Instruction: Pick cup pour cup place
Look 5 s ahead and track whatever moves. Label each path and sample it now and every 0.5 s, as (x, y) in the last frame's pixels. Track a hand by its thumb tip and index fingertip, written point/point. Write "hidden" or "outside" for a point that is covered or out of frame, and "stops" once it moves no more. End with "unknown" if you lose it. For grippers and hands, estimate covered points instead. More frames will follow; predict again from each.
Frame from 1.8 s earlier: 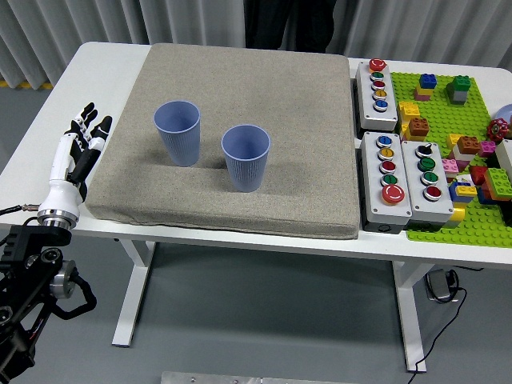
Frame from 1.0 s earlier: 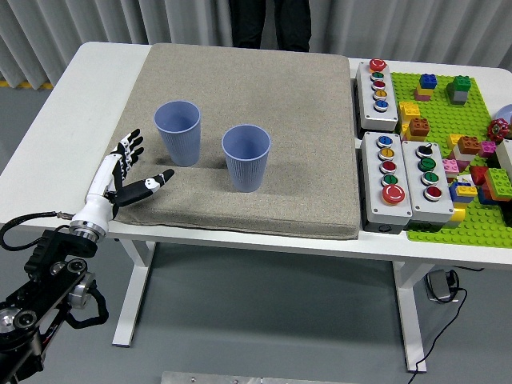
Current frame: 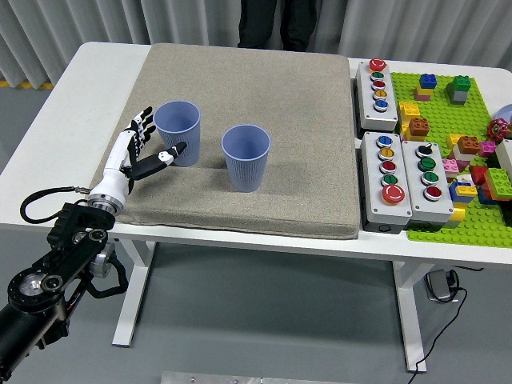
blue ribbed plastic cup: (180, 134) (180, 134) (180, 134) (180, 134) (180, 134) (180, 134) (180, 134) (183, 138) (186, 138) (188, 128) (196, 113)
white five-fingered robot hand: (185, 144)/(150, 109) (191, 143)/(158, 107) (194, 143)/(162, 108) (196, 143)/(164, 109) (197, 143)/(165, 111) (198, 138)/(166, 104) (200, 135)/(167, 102) (203, 135)/(172, 113) (205, 133)/(176, 116) (210, 132)/(181, 104) (220, 129)/(197, 86)

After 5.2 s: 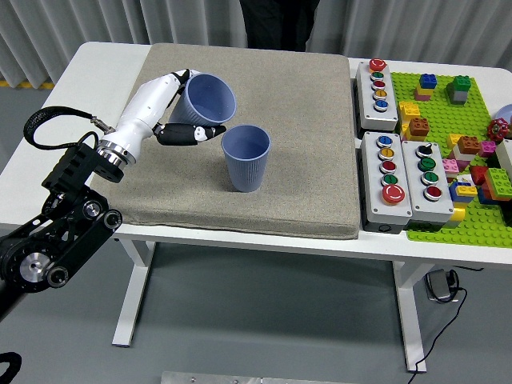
blue ribbed plastic cup: (201, 106) (210, 101) (214, 106) (219, 107) (218, 108) (217, 109) (218, 106) (221, 109) (222, 109) (221, 115) (212, 101)
white five-fingered robot hand: (225, 128)/(206, 79) (230, 130)/(223, 78) (230, 136)/(234, 82) (233, 135)/(239, 82) (230, 136)/(240, 82) (228, 137)/(238, 84) (228, 134)/(240, 82) (229, 136)/(244, 84) (226, 134)/(244, 85) (225, 141)/(243, 91) (221, 127)/(233, 76)

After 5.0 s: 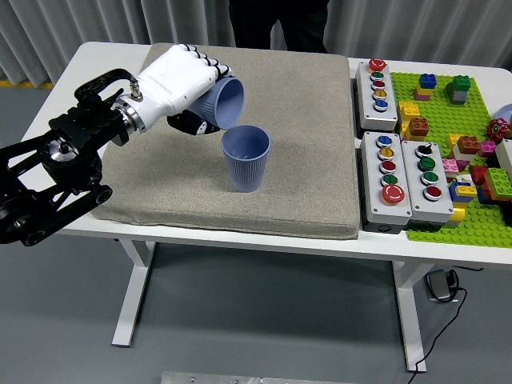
blue ribbed plastic cup: (212, 101) (181, 69) (153, 86) (143, 116) (155, 137) (161, 146) stops
white five-fingered robot hand: (221, 127)/(233, 76) (202, 89)/(185, 40) (176, 87)/(144, 64) (166, 112)/(128, 99) (178, 131)/(141, 118) (184, 142)/(147, 126) (188, 138)/(151, 122) (187, 141)/(150, 123) (190, 143)/(152, 116) (192, 146)/(152, 110) (190, 152)/(150, 114)

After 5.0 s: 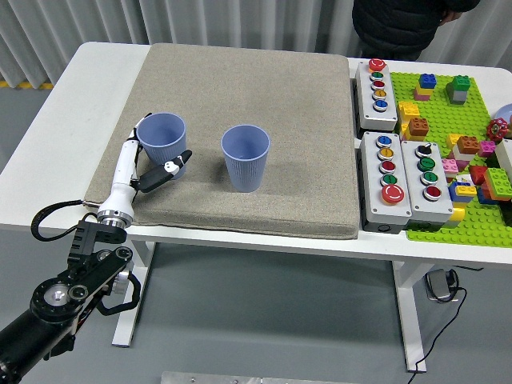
white five-fingered robot hand: (190, 152)/(150, 114) (167, 165)/(126, 129) (142, 144)/(95, 108) (96, 94)/(72, 76) (59, 80)/(78, 80) (53, 79)/(78, 80) (53, 77)/(78, 77) (54, 75)/(78, 76) (60, 77)/(83, 77) stops

